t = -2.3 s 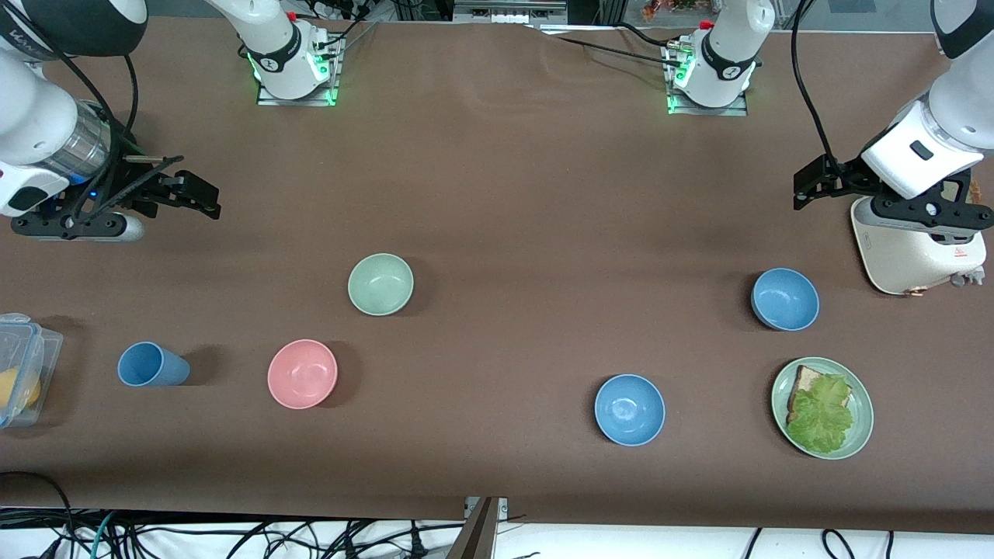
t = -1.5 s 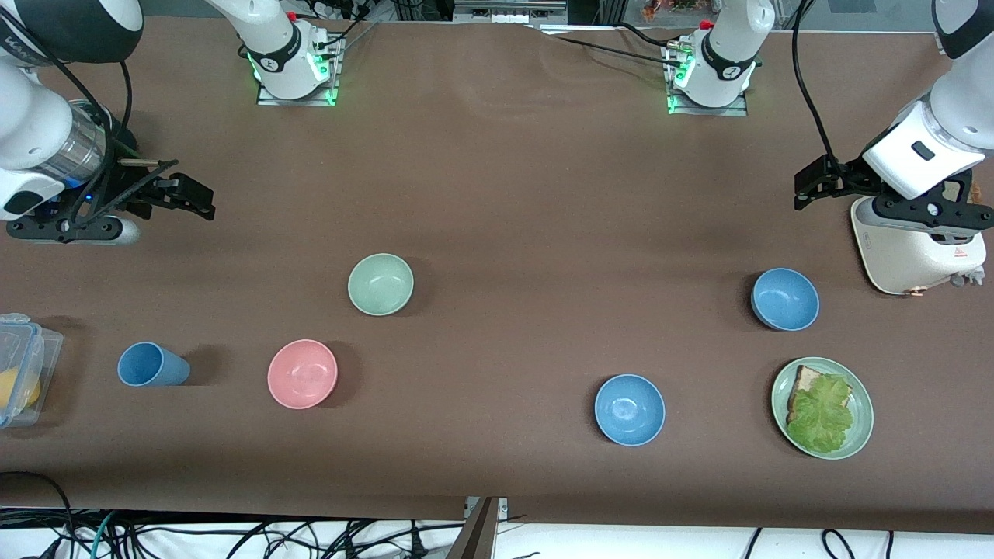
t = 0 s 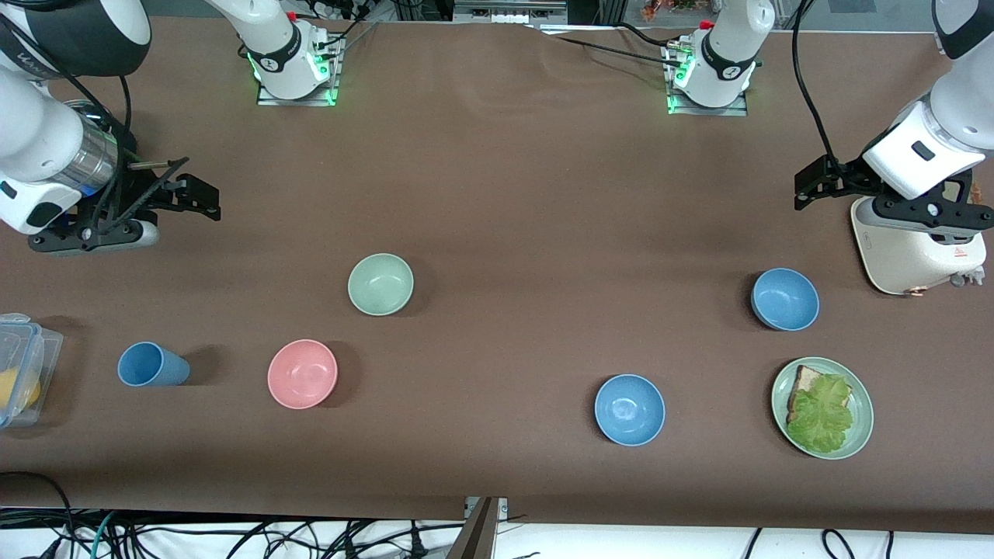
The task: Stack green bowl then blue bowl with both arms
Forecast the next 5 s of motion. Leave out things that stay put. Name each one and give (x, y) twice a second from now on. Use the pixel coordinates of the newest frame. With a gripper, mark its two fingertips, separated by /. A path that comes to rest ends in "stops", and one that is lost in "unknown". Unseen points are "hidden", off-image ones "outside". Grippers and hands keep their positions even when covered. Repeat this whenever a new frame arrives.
green bowl: (381, 284) (381, 284) (381, 284) (381, 284) (381, 284) (381, 284) (381, 284) (381, 284) (384, 284) (402, 283) (458, 279)
robot's right gripper: (159, 222)/(217, 215) (159, 222)/(217, 215) (159, 222)/(217, 215) (162, 224)/(219, 217) (191, 233)/(245, 225) (279, 273)/(326, 264) (321, 288)/(361, 281) (326, 289)/(362, 283) (341, 287)/(354, 285) (359, 284)/(361, 284) (420, 278)/(422, 278)

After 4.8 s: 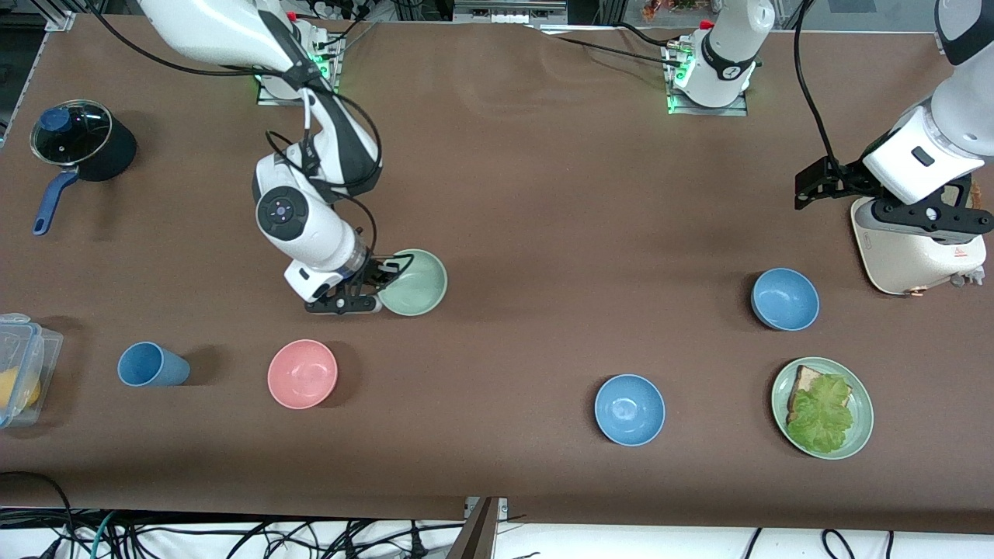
green bowl: (412, 283) (516, 275) (544, 273) stops
robot's left gripper: (799, 203)/(860, 212) (800, 204)/(862, 212) (800, 204)/(861, 212) (800, 204)/(861, 212) (800, 204)/(861, 212) (800, 204)/(861, 212) (801, 204)/(862, 212) (806, 238)/(861, 242) (821, 301)/(869, 307) (809, 310)/(850, 318) (801, 305)/(823, 311)
robot's right gripper: (382, 284)/(384, 284) (483, 273)/(485, 273) (514, 272)/(516, 272) (509, 277)/(517, 278) (456, 292)/(497, 297) (286, 279)/(338, 284) (184, 226)/(238, 230) (165, 214)/(219, 217) (162, 213)/(218, 216) (157, 213)/(214, 217) (152, 217)/(209, 214)

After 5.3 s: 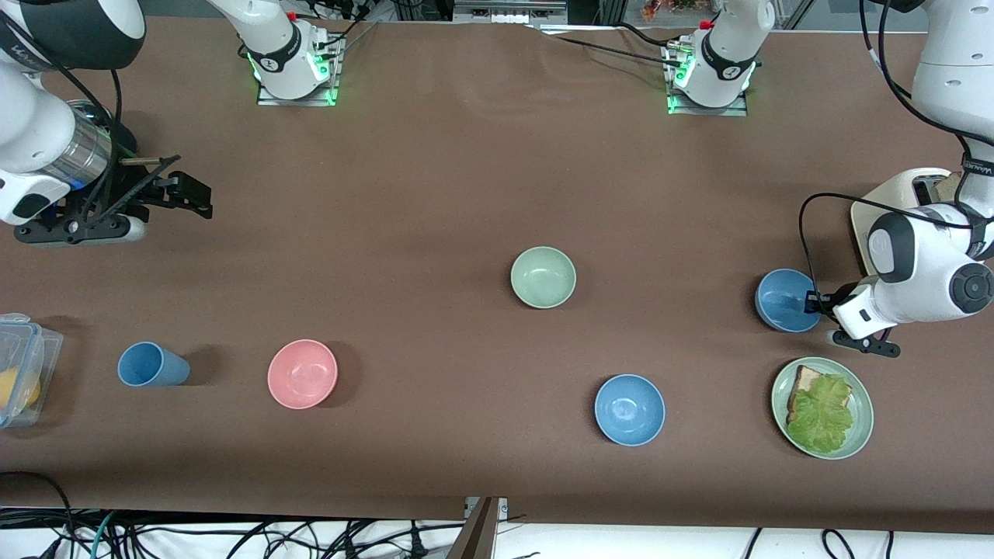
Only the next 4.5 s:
blue bowl: (787, 300) (761, 292) (706, 278) (593, 257) (549, 265) (545, 274) stops
robot's left gripper: (806, 308)/(812, 309) (800, 306)/(803, 306) (736, 294)/(739, 295) (613, 262)/(616, 263) (569, 275)/(572, 276) (556, 278)/(577, 286) (592, 276)/(638, 290) (732, 249)/(787, 258) (792, 212)/(857, 219) (787, 211)/(850, 216)

